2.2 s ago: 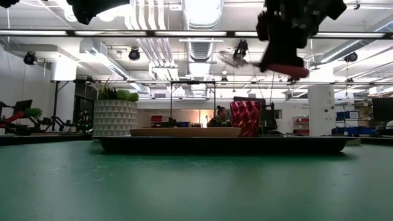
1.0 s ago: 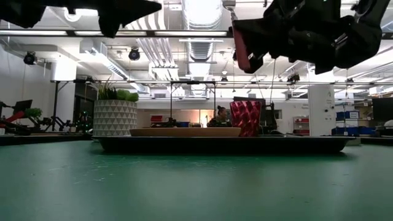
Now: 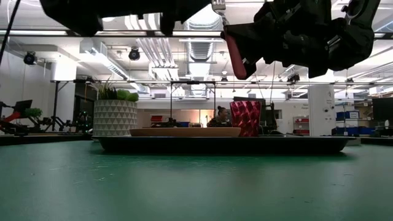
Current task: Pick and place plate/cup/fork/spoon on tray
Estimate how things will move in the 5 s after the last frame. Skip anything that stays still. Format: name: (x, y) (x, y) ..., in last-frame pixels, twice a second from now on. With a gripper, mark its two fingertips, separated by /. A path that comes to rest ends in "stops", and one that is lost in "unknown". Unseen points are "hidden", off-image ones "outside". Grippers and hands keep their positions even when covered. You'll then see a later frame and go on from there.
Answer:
fork with red handle: (230, 37) (231, 41) hidden hidden hidden hidden hidden hidden (208, 100) (253, 94) (298, 89)
robot's left gripper: outside outside (198, 29)/(198, 29) (196, 11)/(196, 11) outside (131, 2)/(131, 2) stops
robot's right gripper: (226, 30)/(225, 31) (225, 33)/(223, 36) (218, 44)/(218, 55) (218, 66)/(219, 74) (202, 82)/(201, 85) (193, 124)/(191, 124) (197, 140)/(194, 140) (196, 138)/(196, 138) (198, 87)/(198, 87) (234, 54)/(234, 55) (298, 73)/(298, 73)

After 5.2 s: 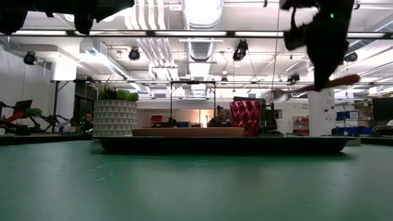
fork with red handle: (316, 87) (313, 113) (303, 128) (289, 135) stops
robot's right gripper: (317, 90)/(318, 90) (308, 115)/(309, 115) (311, 145)/(313, 144) (285, 136)/(294, 135) (284, 125)/(288, 125) (269, 106)/(274, 107) (280, 129)/(280, 129) (291, 140)/(291, 140) (277, 135)/(277, 135) (276, 132)/(281, 134) (282, 143)/(291, 145)

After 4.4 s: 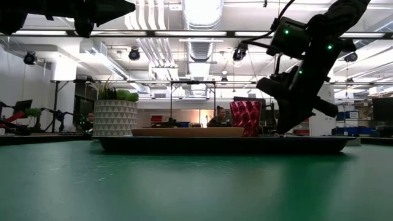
fork with red handle: (287, 136) (287, 136) (290, 128) (298, 99) (249, 72) (220, 77) (225, 53) (220, 48) (213, 45) stops
robot's left gripper: (132, 8)/(132, 8) (132, 8)/(132, 8) (132, 9)/(132, 9) (133, 12)/(133, 12) (136, 20)/(136, 20) (142, 38)/(142, 38) (144, 32)/(144, 32) (155, 40)/(158, 25) (168, 63)/(172, 42) (176, 65)/(178, 42) (177, 64)/(178, 56)
robot's right gripper: (277, 133)/(279, 133) (280, 140)/(290, 143) (285, 142)/(286, 142) (288, 102)/(289, 103) (238, 69)/(238, 70) (211, 78)/(212, 78) (223, 60)/(224, 59) (226, 47)/(225, 46) (214, 53)/(214, 51) (206, 49)/(205, 48) (204, 49)/(203, 47)

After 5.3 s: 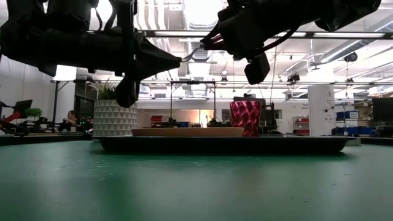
fork with red handle: (210, 44) (212, 39) (214, 42) (215, 45) (216, 48) (217, 50) (234, 56) (240, 68) (275, 86) (294, 112) (291, 132)
robot's left gripper: (177, 61)/(177, 61) (177, 57)/(177, 56) (176, 52)/(176, 52) (177, 52)/(177, 52) (178, 51)/(178, 51) (177, 50)/(177, 50) (176, 51)/(178, 42) (152, 19)/(155, 10) (137, 16)/(139, 5) stops
robot's right gripper: (203, 50)/(202, 46) (202, 53)/(198, 40) (200, 53)/(200, 41) (200, 49)/(200, 44) (201, 53)/(201, 51) (201, 54)/(201, 53) (210, 58)/(211, 56) (217, 59)/(218, 59) (266, 99)/(267, 100) (282, 135)/(284, 135) (284, 146)/(287, 146)

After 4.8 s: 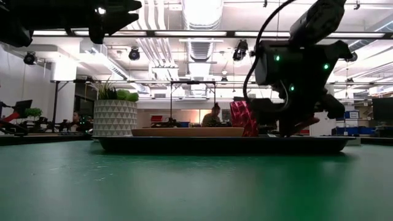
fork with red handle: (293, 129) (287, 136) stops
spoon with red handle: hidden hidden hidden hidden hidden hidden hidden (384, 165) (378, 156) (371, 148) (368, 145)
robot's right gripper: (283, 141)/(285, 141) (284, 149)/(291, 149) (291, 116)/(301, 119) outside outside outside outside outside outside outside (383, 118)/(368, 118)

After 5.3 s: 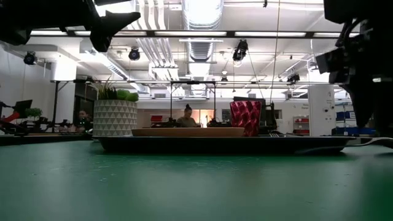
spoon with red handle: (368, 145) (369, 145) (359, 117) (332, 56) (319, 48) (317, 42) (319, 45) (304, 63) (253, 51) (249, 67) (233, 73)
robot's left gripper: (138, 14)/outside (138, 14)/outside (150, 1)/outside outside (240, 19)/(243, 15) (252, 53)/(256, 56) (251, 46)/(252, 47) (212, 81)/(209, 96) (236, 34)/(237, 50) (225, 59)/(223, 71) (223, 67)/(223, 67)
robot's right gripper: (391, 132)/(371, 129) (392, 161)/(375, 155) outside (333, 44)/(333, 44) (307, 36)/(307, 37) (306, 25)/(305, 26) (308, 40)/(308, 41) (301, 53)/(301, 54) (231, 50)/(232, 50) (232, 58)/(232, 59) (226, 60)/(227, 62)

